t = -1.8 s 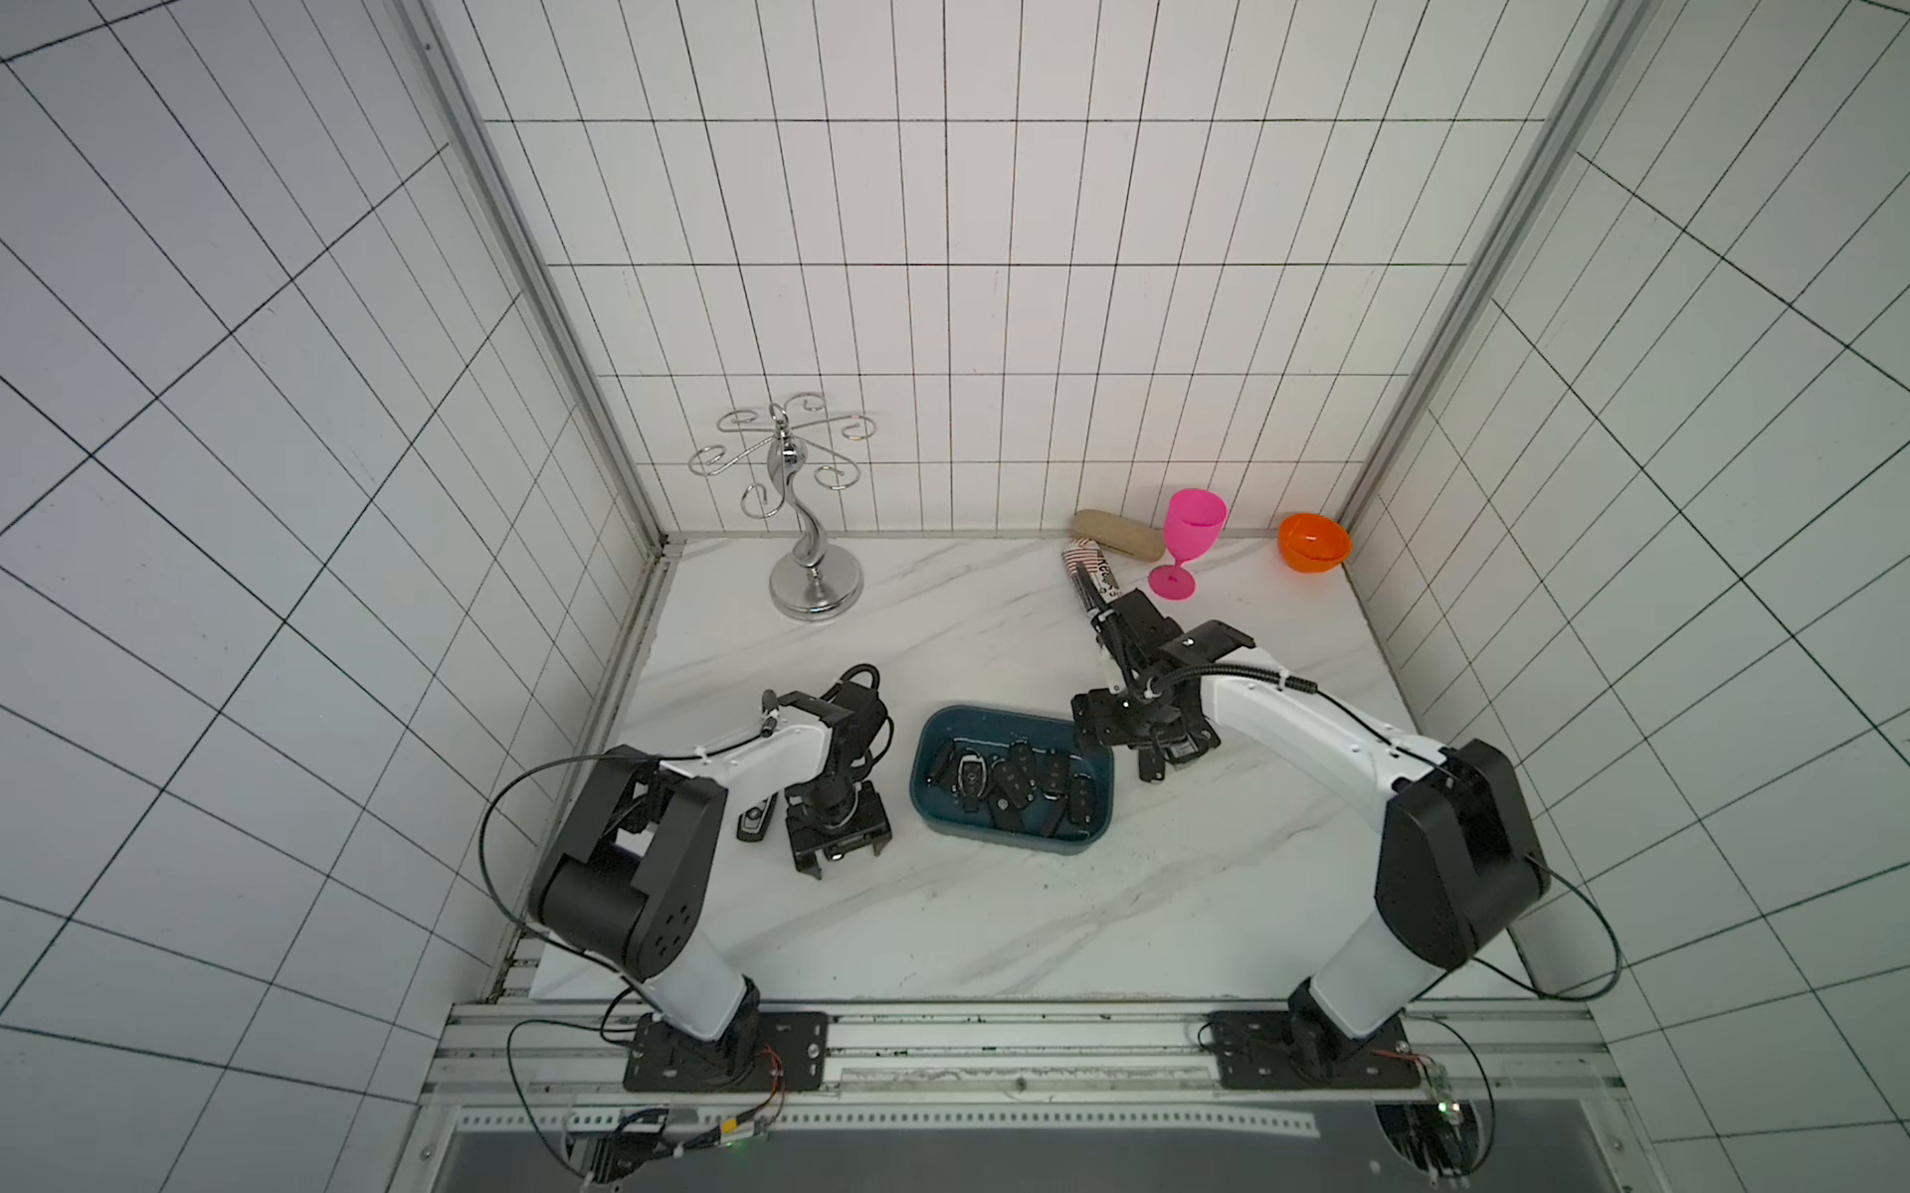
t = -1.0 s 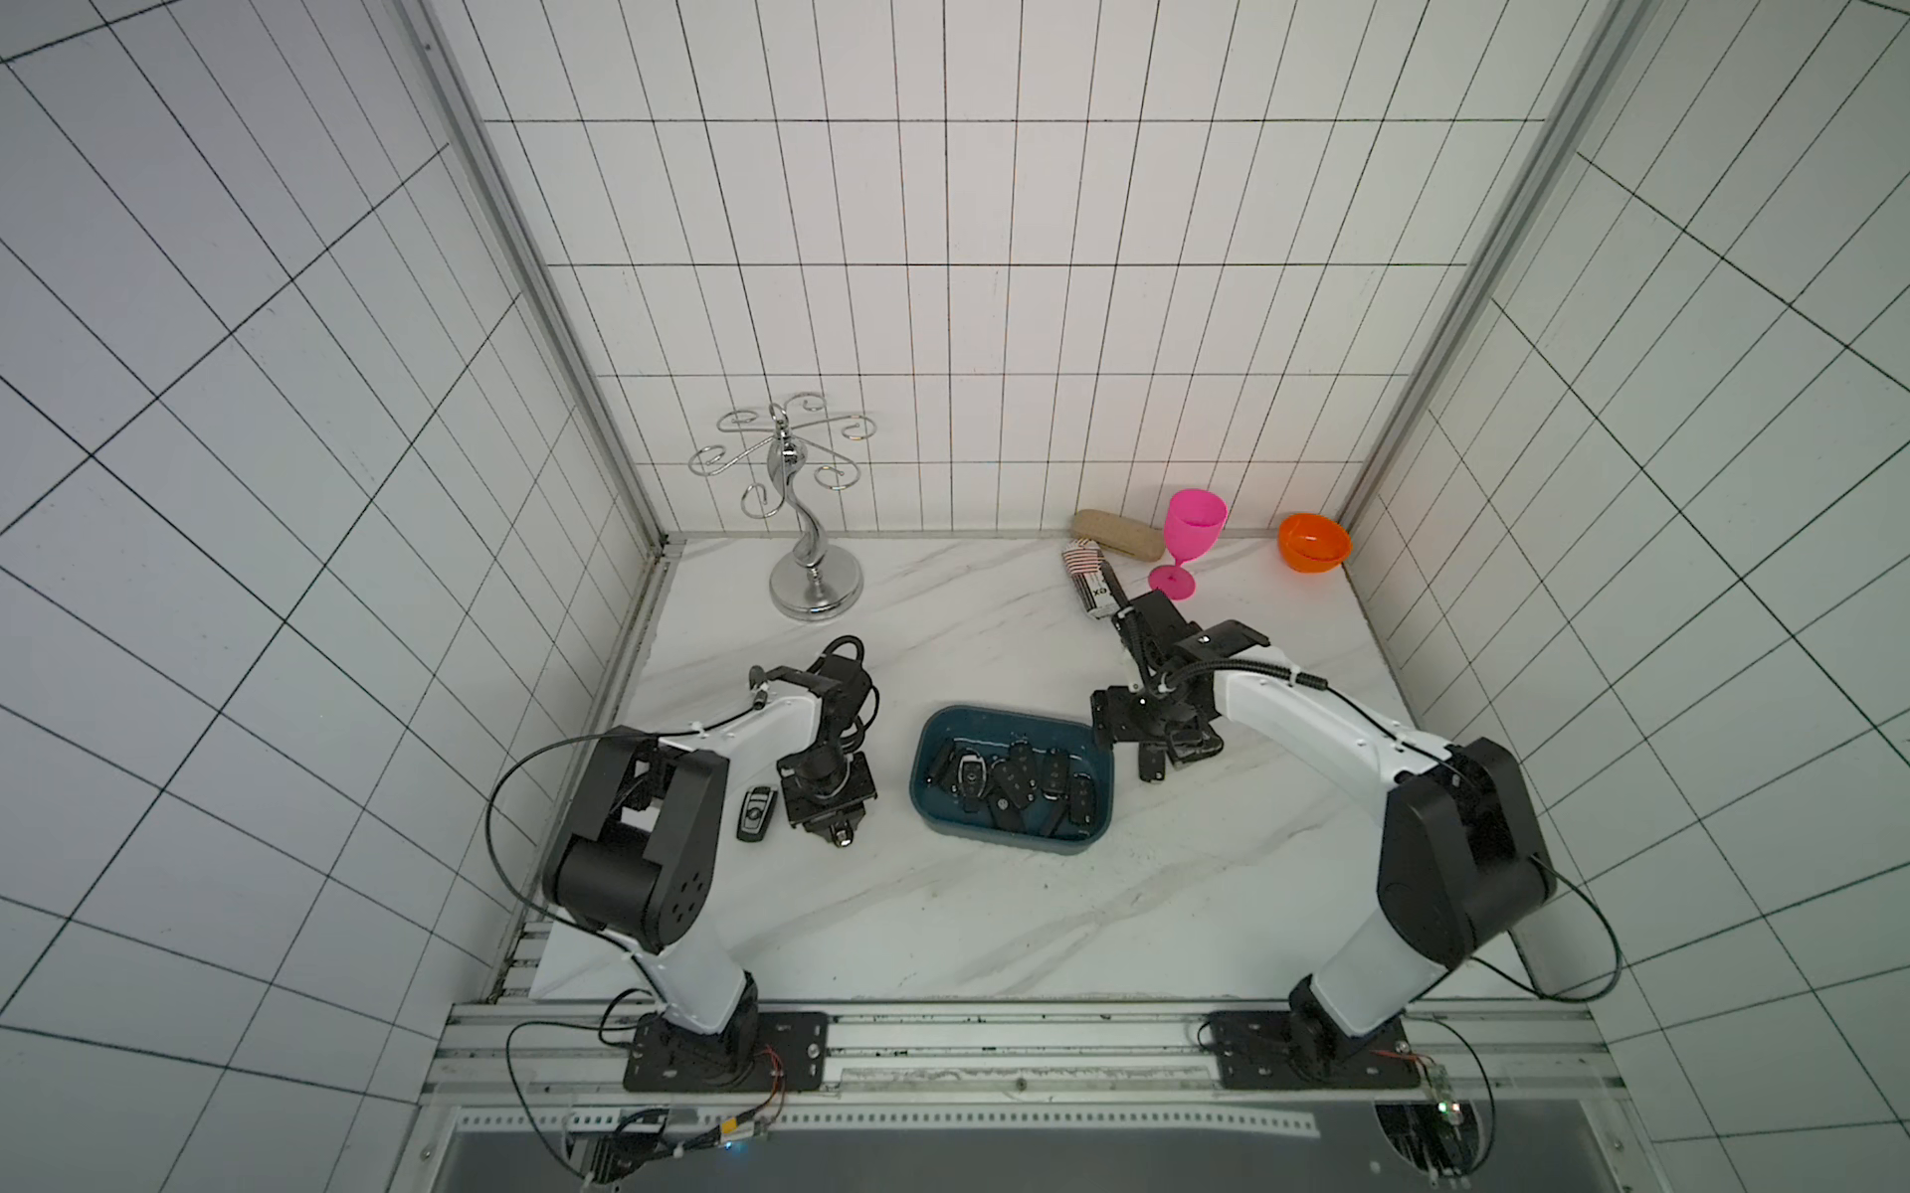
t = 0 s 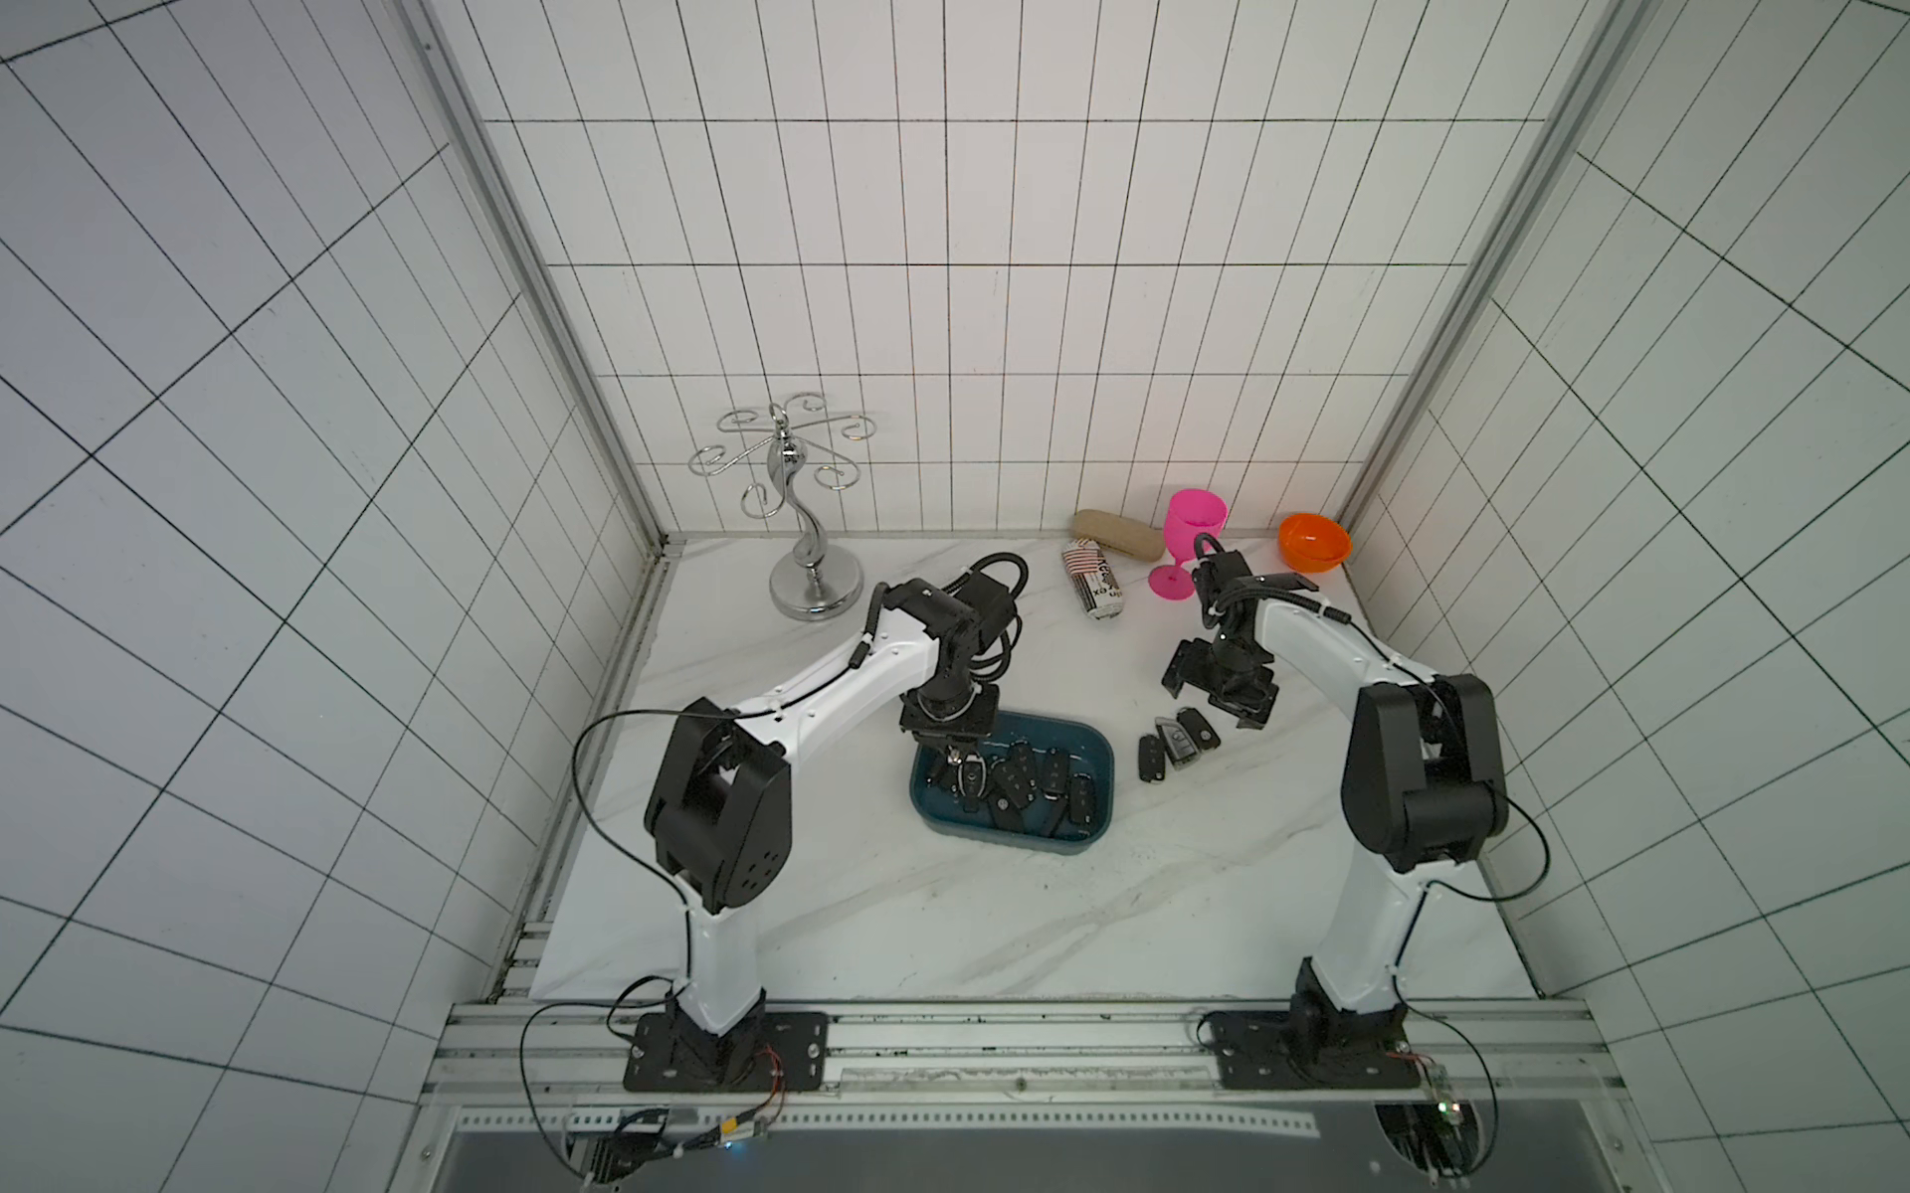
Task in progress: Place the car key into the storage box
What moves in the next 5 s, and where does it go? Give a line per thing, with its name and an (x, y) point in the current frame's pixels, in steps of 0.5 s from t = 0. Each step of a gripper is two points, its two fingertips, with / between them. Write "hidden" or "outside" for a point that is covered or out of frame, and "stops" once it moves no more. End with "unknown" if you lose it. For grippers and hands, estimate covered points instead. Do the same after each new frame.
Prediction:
black and chrome car key: (958, 749) (994, 769) stops
oval black car key: (1197, 728) (1197, 728) (1195, 718) (1194, 716) (1194, 716) (1194, 716) (1194, 716) (1197, 716) (1203, 665) (1146, 684) (1088, 702)
robot's left gripper: (954, 749)/(971, 750) (988, 767)/(1004, 770) (992, 774)/(1008, 777) (981, 775)/(1020, 783) (971, 759)/(1042, 772) (916, 700)/(991, 700) (878, 733)/(952, 730) (847, 742)/(921, 733) (782, 765)/(851, 742) (741, 777)/(807, 745) (729, 822)/(792, 785)
robot's right gripper: (1180, 695)/(1240, 723) (1189, 712)/(1247, 751) (1185, 701)/(1235, 747) (1184, 690)/(1232, 738) (1176, 686)/(1222, 733) (1173, 691)/(1215, 733) (1177, 699)/(1213, 737) (1182, 703)/(1216, 737) (1185, 647)/(1232, 676) (1076, 688)/(1131, 697) (1044, 706)/(1098, 703)

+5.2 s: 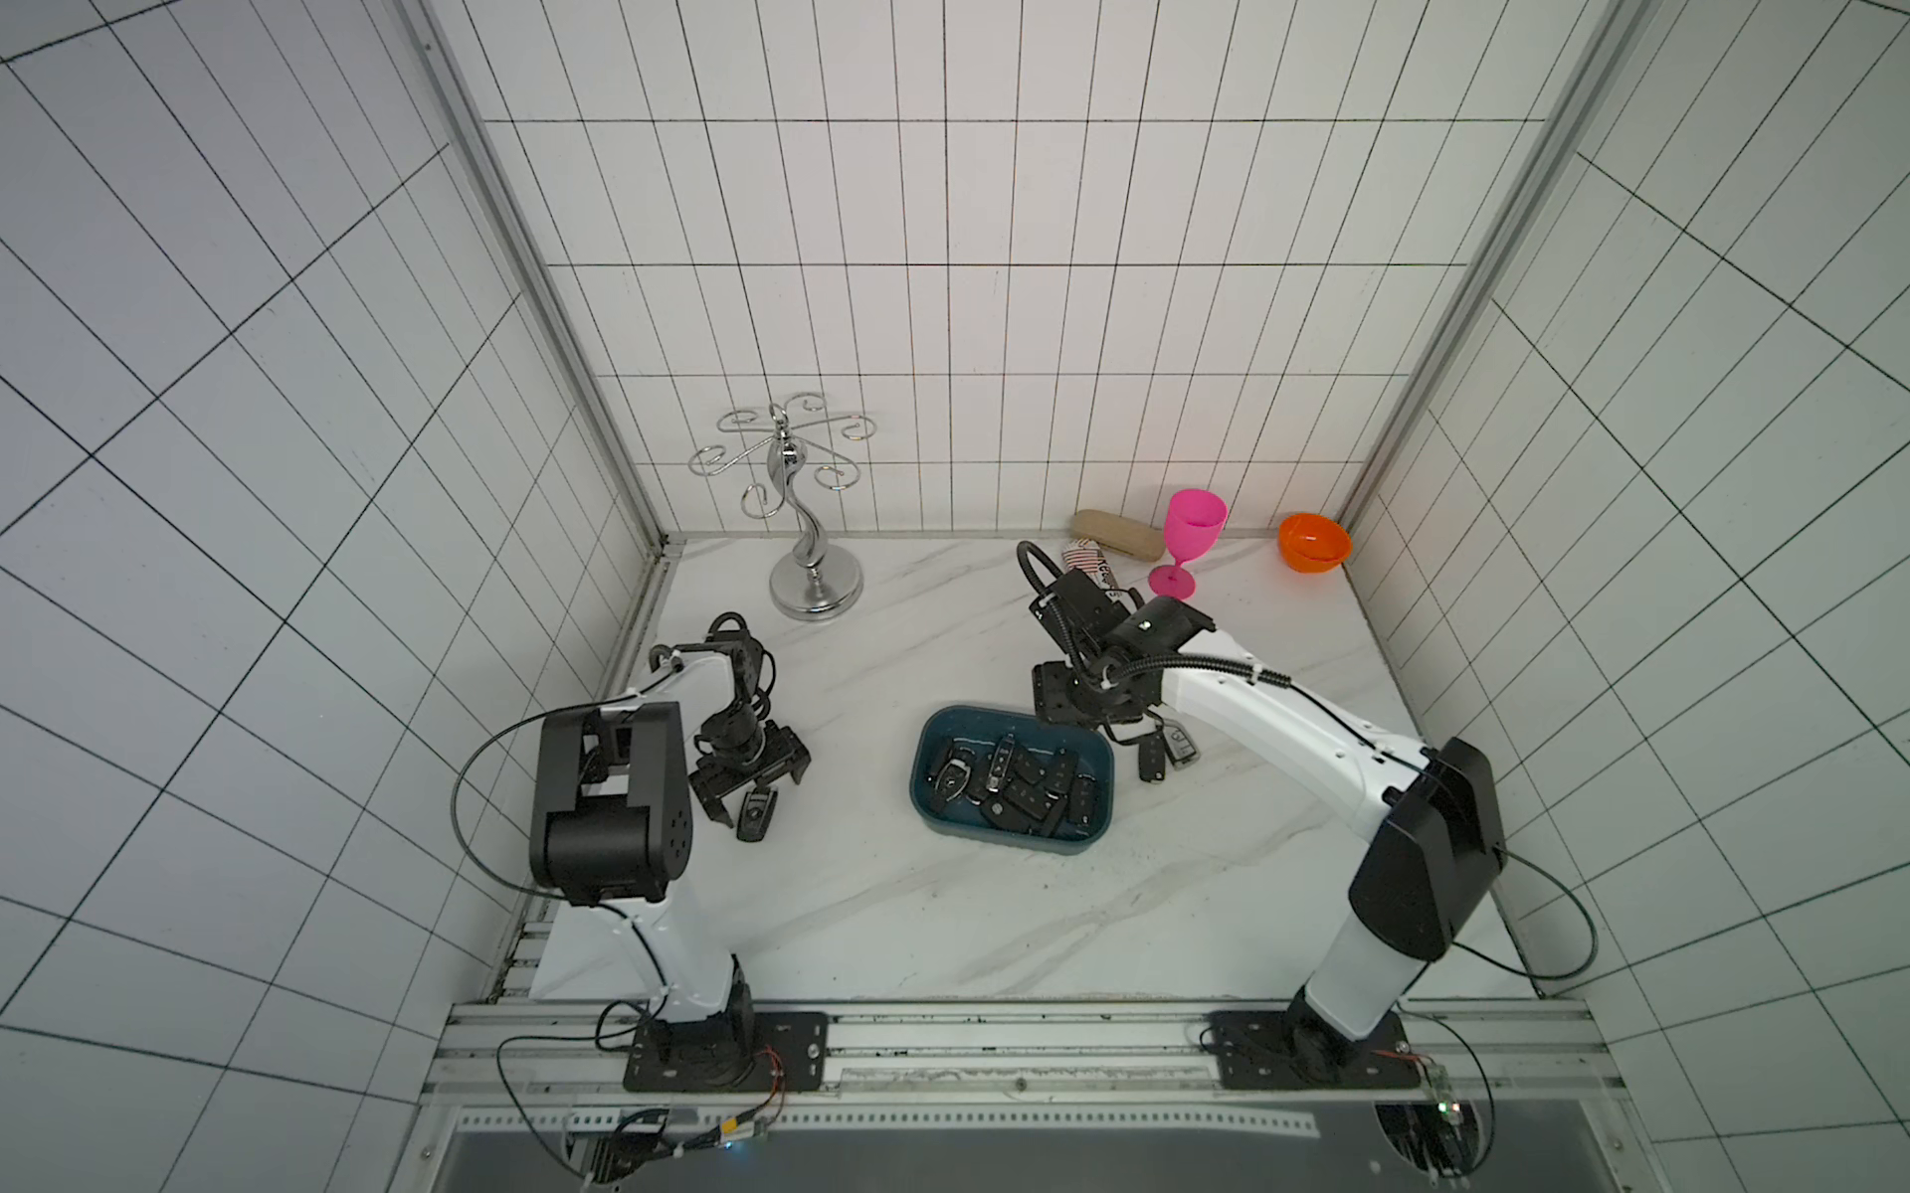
black car key with silver buttons: (755, 814) (761, 809) (767, 805) (769, 803) (770, 802) (770, 802) (783, 796) (825, 761) (861, 731) (910, 743) (960, 766)
oval black car key: (1065, 710) (1059, 723) (1050, 746) (1046, 759) (1045, 767) (1045, 769) (1042, 775) stops
robot's left gripper: (735, 821)/(796, 785) (753, 824)/(804, 792) (783, 830)/(806, 815) (775, 838)/(827, 803) (774, 836)/(811, 800) (767, 825)/(795, 792) (771, 821)/(789, 801) (837, 754)/(860, 743) (865, 737)/(889, 729) (910, 748)/(935, 742) (968, 771)/(993, 773)
robot's right gripper: (1042, 709)/(1096, 706) (1036, 725)/(1089, 722) (1030, 743)/(1083, 737) (1026, 754)/(1078, 748) (1029, 762)/(1081, 756) (1034, 771)/(1085, 764) (1030, 777)/(1082, 770) (1024, 789)/(1075, 782) (1009, 777)/(1080, 768) (1037, 719)/(1112, 715) (1138, 691)/(1211, 711)

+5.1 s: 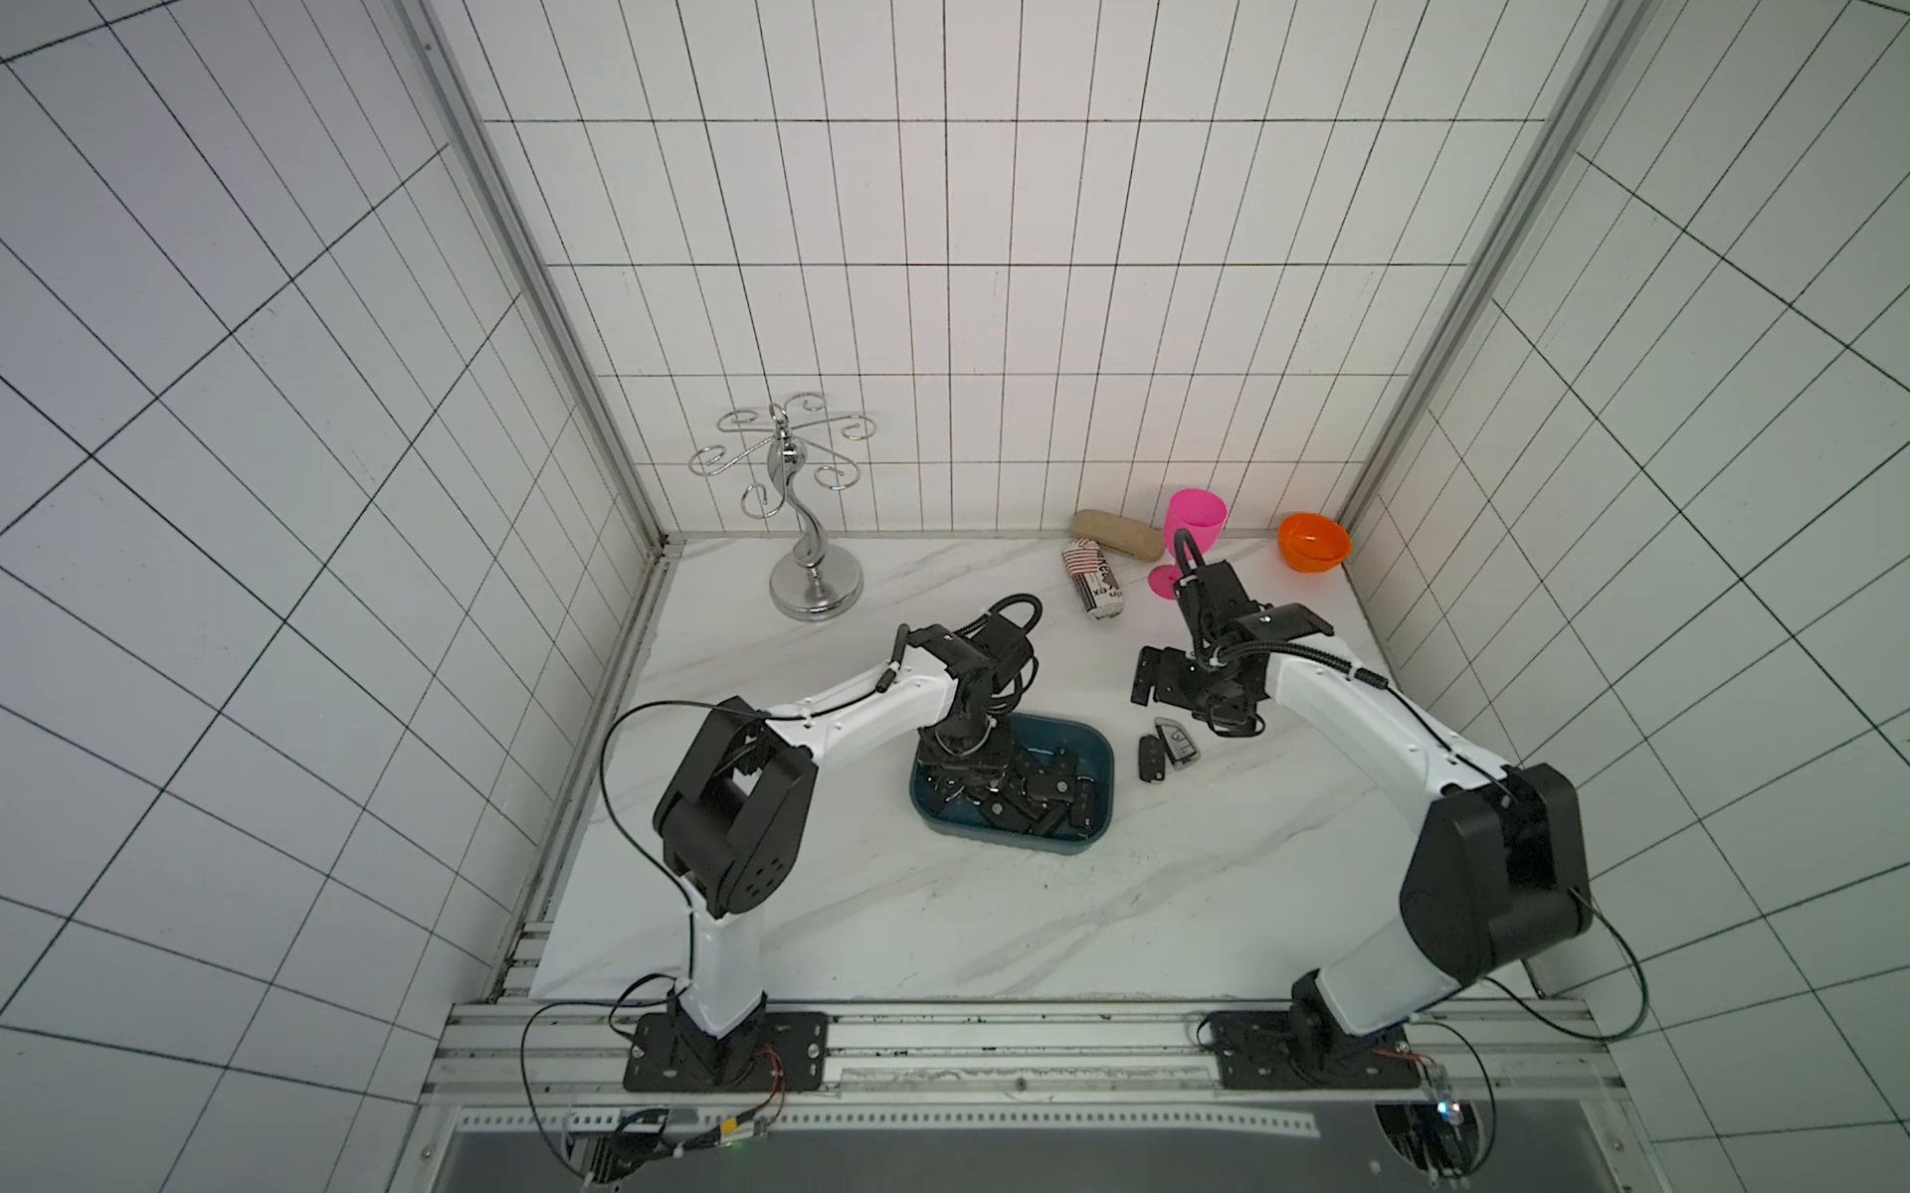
silver-grey car key: (1176, 740) (1176, 740) (1177, 740) (1178, 740) (1181, 744) (1194, 755) (1198, 755) (1194, 739) (1093, 742) (1063, 776) (1063, 784)
robot's left gripper: (966, 775)/(990, 776) (974, 768)/(998, 771) (955, 769)/(999, 773) (950, 772)/(1001, 776) (948, 755)/(1007, 757) (934, 737)/(993, 736) (905, 714)/(966, 707) (817, 727)/(876, 710) (794, 749)/(852, 728) stops
robot's right gripper: (1140, 693)/(1212, 714) (1140, 713)/(1208, 733) (1140, 715)/(1208, 734) (1153, 726)/(1212, 744) (1168, 733)/(1217, 750) (1178, 745)/(1213, 758) (1184, 749)/(1209, 759) (1187, 718)/(1214, 728) (1072, 728)/(1098, 728) (1040, 771)/(1066, 766) (1024, 784)/(1072, 773)

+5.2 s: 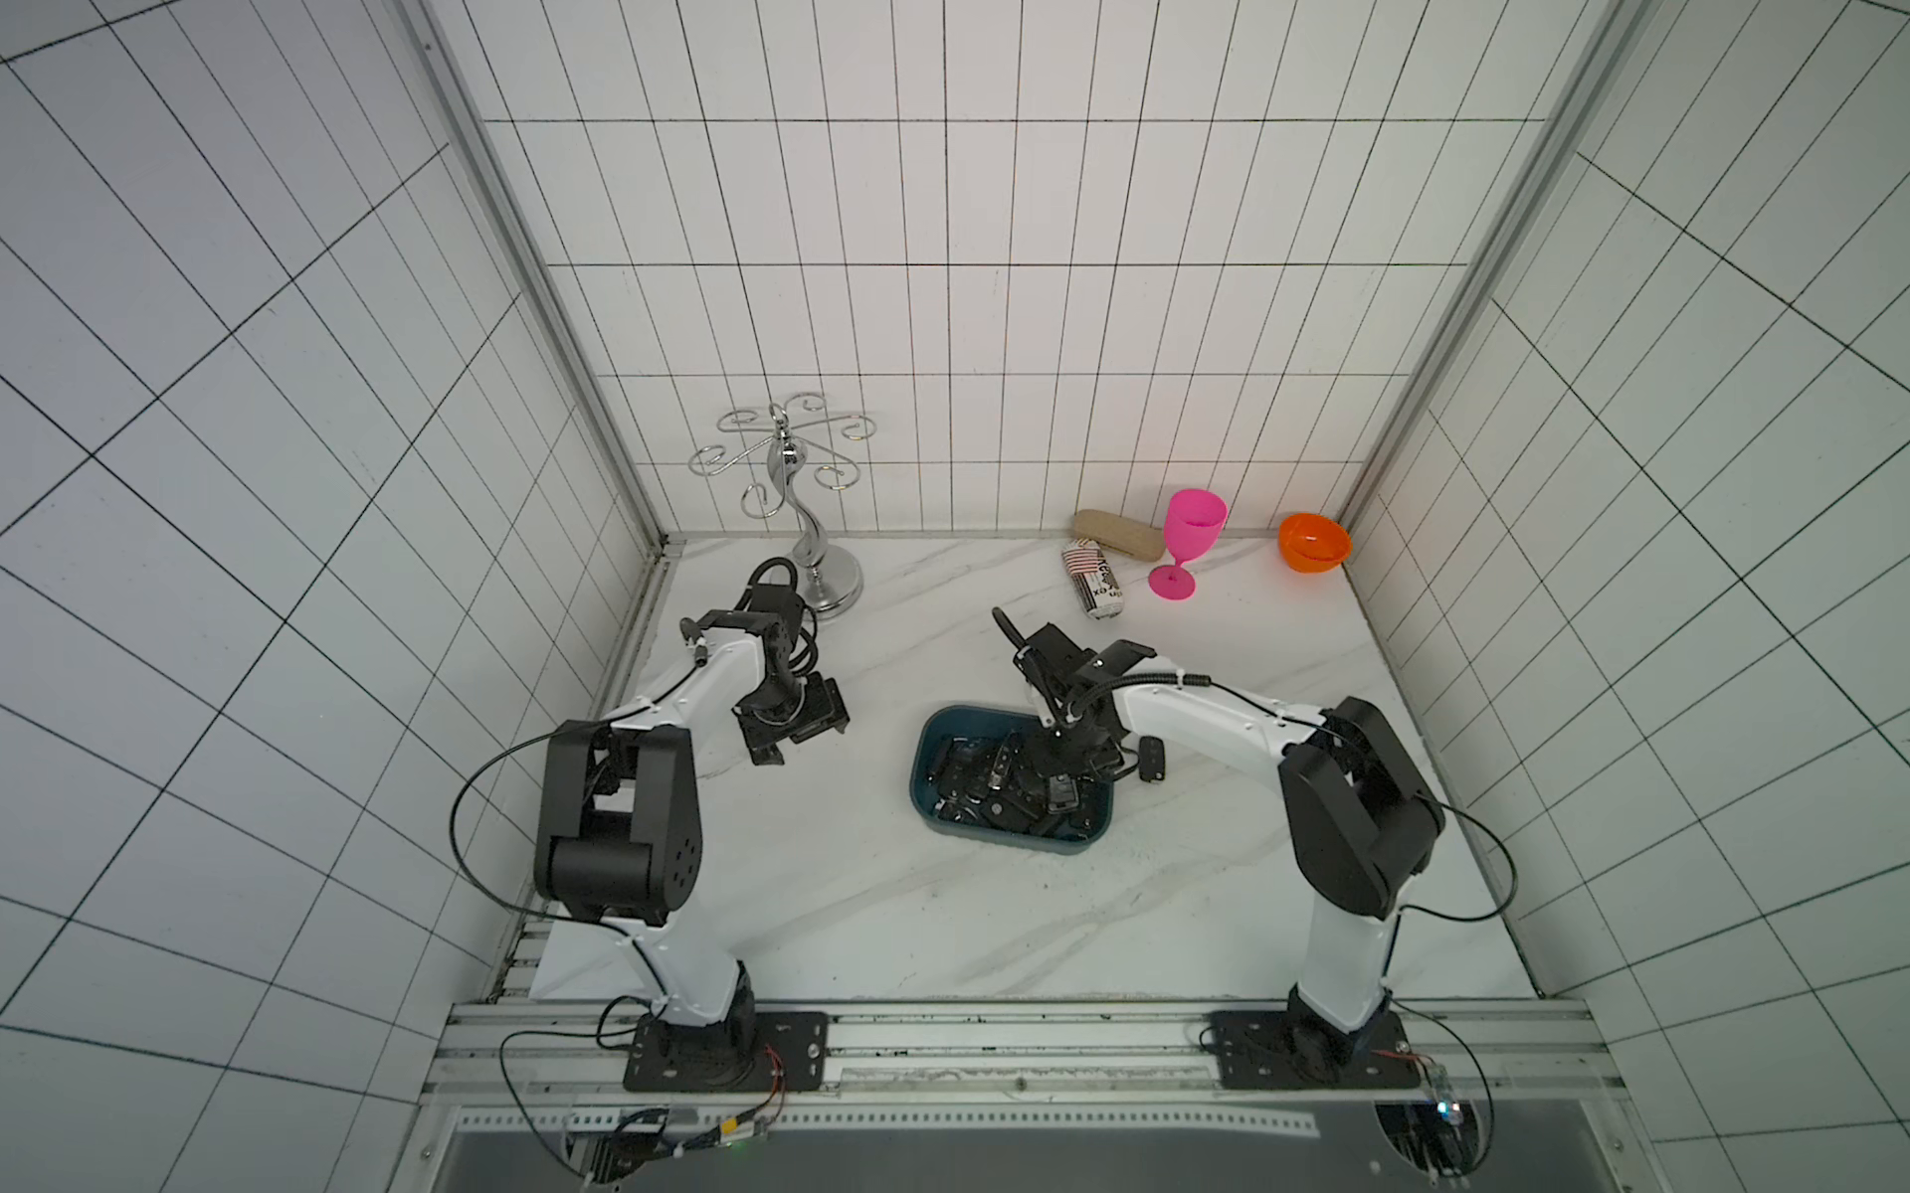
black car key: (1152, 758) (1152, 758) (1152, 758) (1152, 758) (1152, 758) (1151, 757) (1125, 752) (1030, 769) (981, 794) stops
robot's left gripper: (786, 757)/(841, 731) (790, 755)/(844, 729) (825, 762)/(882, 754) (831, 736)/(884, 735) (824, 725)/(873, 724) (772, 725)/(842, 719) (752, 716)/(824, 710) (740, 713)/(813, 706) (719, 720)/(794, 706) (698, 689)/(767, 667) (718, 680)/(789, 667)
robot's right gripper: (1018, 783)/(1076, 769) (1088, 666)/(1160, 666) (1137, 716)/(1209, 729) (1129, 739)/(1183, 749) (1137, 752)/(1165, 759) (1138, 753)/(1160, 758) (1120, 729)/(1144, 731) (1001, 760)/(1022, 754) (970, 808)/(990, 798) (946, 792)/(1004, 762) (1020, 735)/(1088, 704)

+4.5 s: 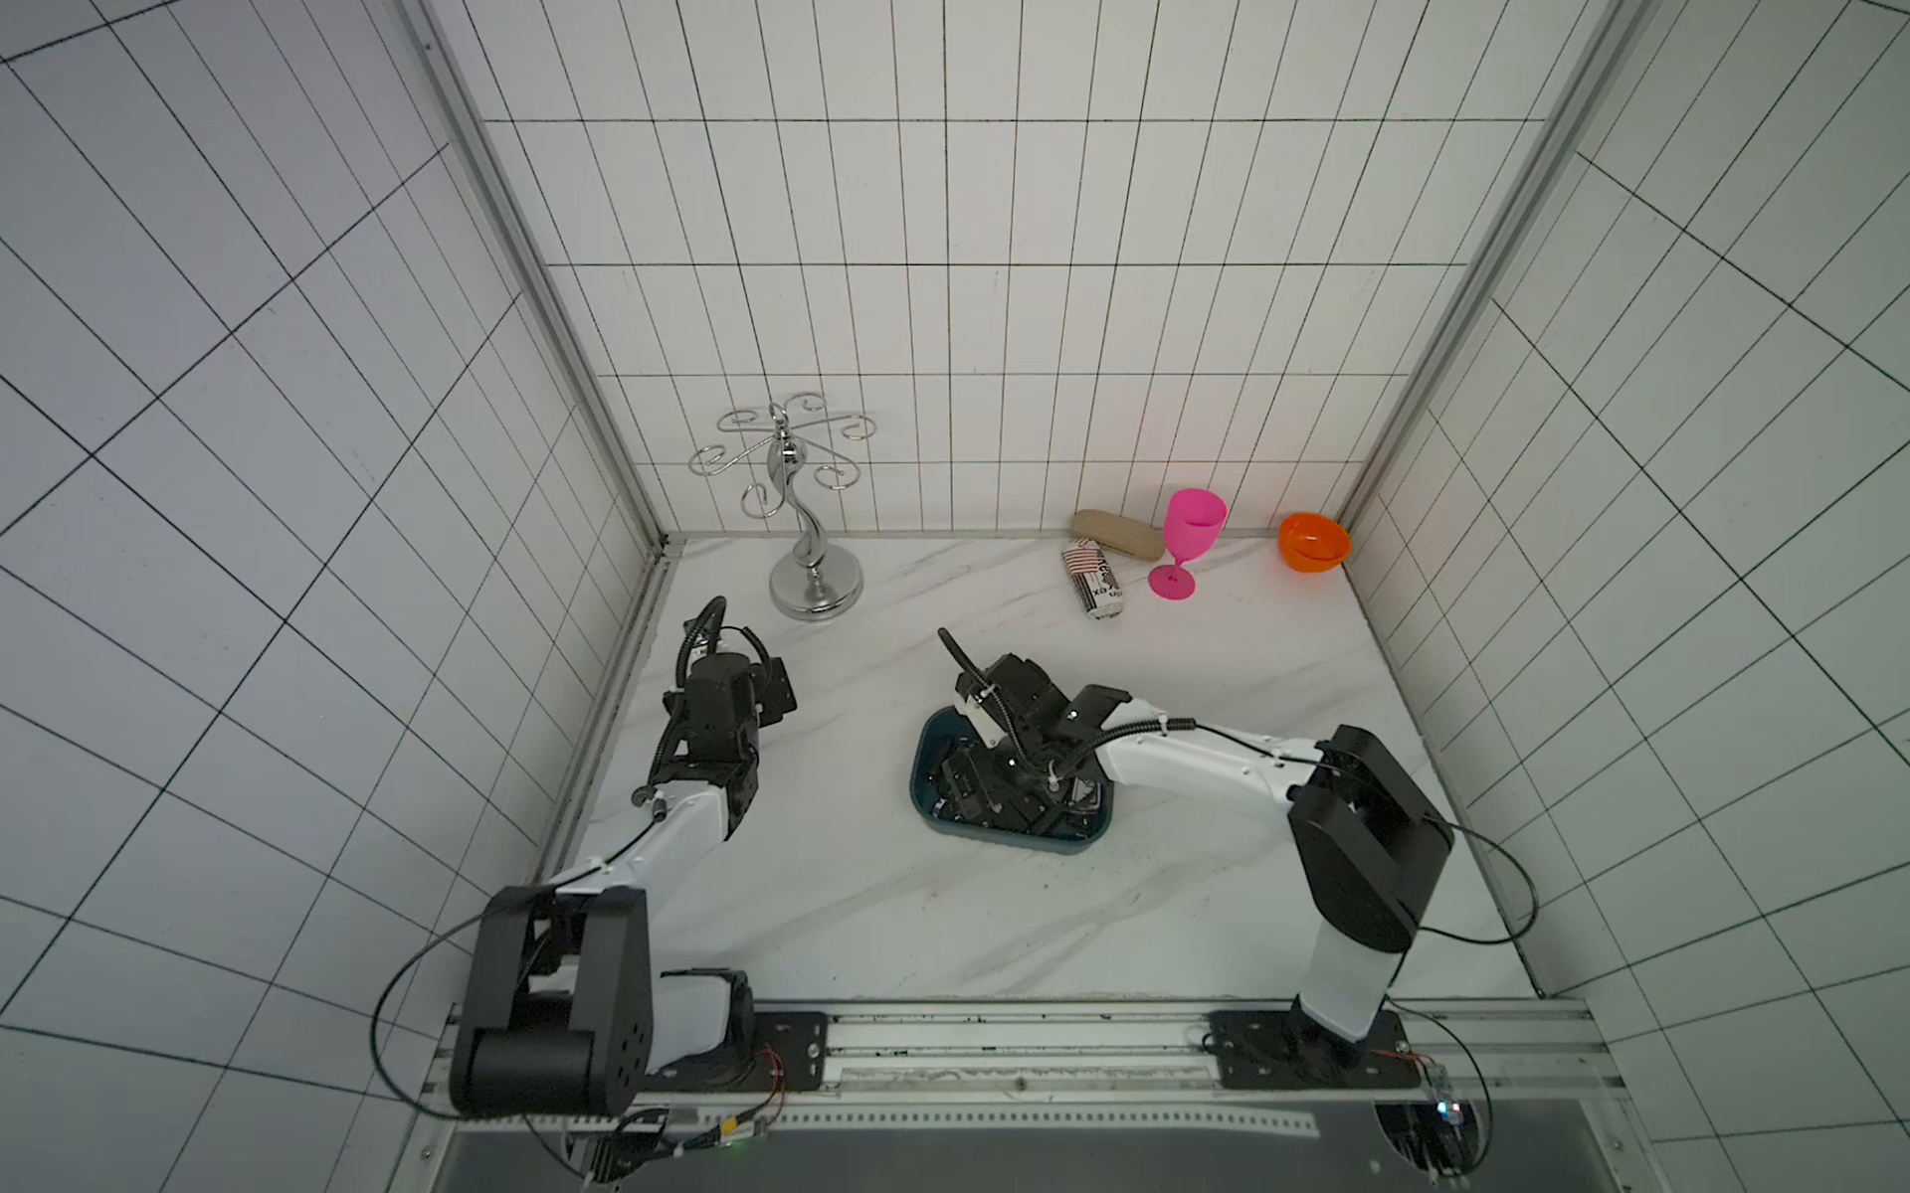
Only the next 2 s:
robot's right gripper: (946, 795)/(1003, 766) (1009, 742)/(1076, 709) (1247, 690)/(1330, 710) (1232, 700)/(1308, 712) (1239, 685)/(1312, 698)

